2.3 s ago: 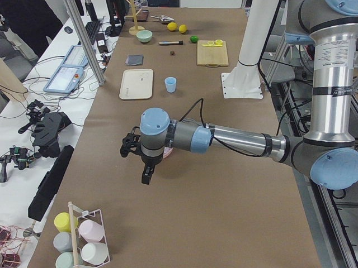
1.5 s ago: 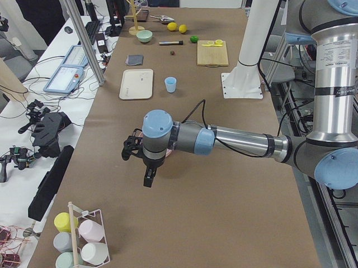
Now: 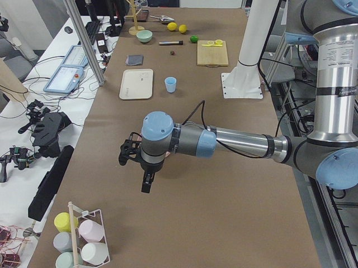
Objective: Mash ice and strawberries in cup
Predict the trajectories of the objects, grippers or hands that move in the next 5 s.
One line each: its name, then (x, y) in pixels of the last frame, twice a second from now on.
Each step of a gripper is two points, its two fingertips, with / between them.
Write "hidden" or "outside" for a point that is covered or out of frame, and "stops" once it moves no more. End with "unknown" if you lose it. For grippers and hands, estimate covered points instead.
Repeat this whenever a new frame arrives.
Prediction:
robot's left gripper: (146, 189)/(152, 169) (147, 190)/(153, 170) (147, 190)/(153, 170) (147, 190)/(153, 170) (147, 190)/(152, 170) (147, 196)/(152, 175) (146, 187)/(150, 166) (151, 159)/(151, 141) (157, 143)/(154, 127) (163, 135)/(158, 122) (163, 135)/(158, 122)

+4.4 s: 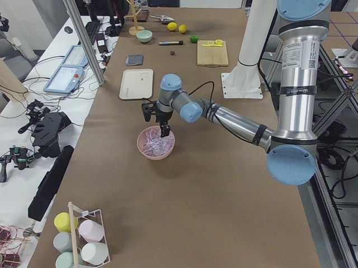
robot's left gripper: (162, 137)/(158, 123) (163, 134)/(158, 121) (163, 137)/(159, 124) (166, 136)/(163, 126) (167, 137)/(164, 129) (168, 139)/(165, 131) (168, 140)/(165, 132) (169, 140)/(166, 131) stops

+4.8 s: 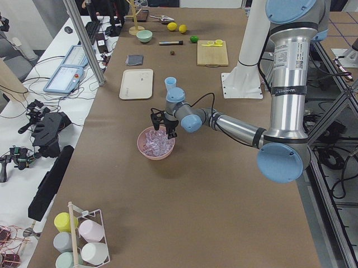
clear ice cube: (171, 140) (163, 131) (156, 122) (154, 109) (167, 83) hidden hidden hidden hidden hidden hidden
robot's left gripper: (169, 138)/(168, 134) (168, 135)/(166, 131) (155, 134)/(154, 130) (147, 104)/(146, 100) (162, 80)/(161, 76) (169, 79)/(168, 75) (170, 81)/(169, 78) (170, 82)/(168, 76) (167, 83)/(164, 72) (159, 93)/(159, 82) (154, 117)/(153, 106)

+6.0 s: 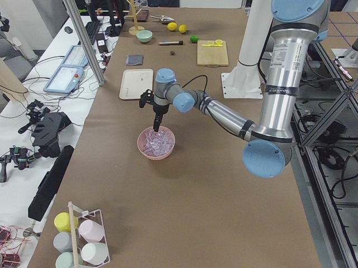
clear ice cube: (165, 146) (165, 146) (165, 146) (165, 146) (165, 146) (165, 146) (165, 146) (166, 146) (163, 143) (160, 140) (151, 123)
robot's left gripper: (156, 131)/(160, 120) (160, 137)/(166, 126) (161, 144)/(166, 132) (160, 149)/(166, 138) (161, 150)/(166, 139) (163, 149)/(167, 139) (162, 150)/(167, 140) (163, 148)/(166, 142) (164, 146)/(166, 143) (159, 142)/(161, 138) (146, 123)/(147, 119)

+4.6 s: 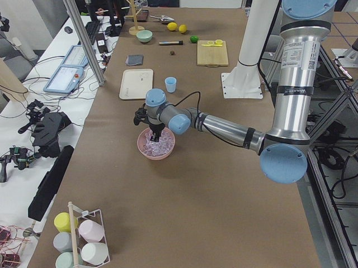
clear ice cube: (159, 140) (148, 117) (156, 100) (167, 85) hidden hidden hidden hidden hidden hidden hidden
robot's left gripper: (156, 140)/(157, 135) (143, 112)/(143, 108) (150, 84)/(150, 80) (163, 78)/(163, 74) (168, 81)/(168, 77) (170, 82)/(170, 77) (169, 83)/(169, 72) (162, 84)/(163, 74) (156, 103)/(158, 92) (156, 126)/(157, 114) (156, 139)/(154, 126)

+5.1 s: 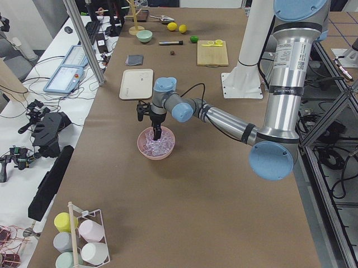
robot's left gripper: (155, 139)/(154, 127) (155, 145)/(153, 132) (156, 145)/(155, 132) (159, 144)/(158, 131) (160, 146)/(158, 134) (156, 145)/(154, 132) (155, 137)/(157, 124) (156, 126)/(163, 114) (155, 125)/(165, 116) (147, 129)/(160, 122) (145, 132)/(158, 126)

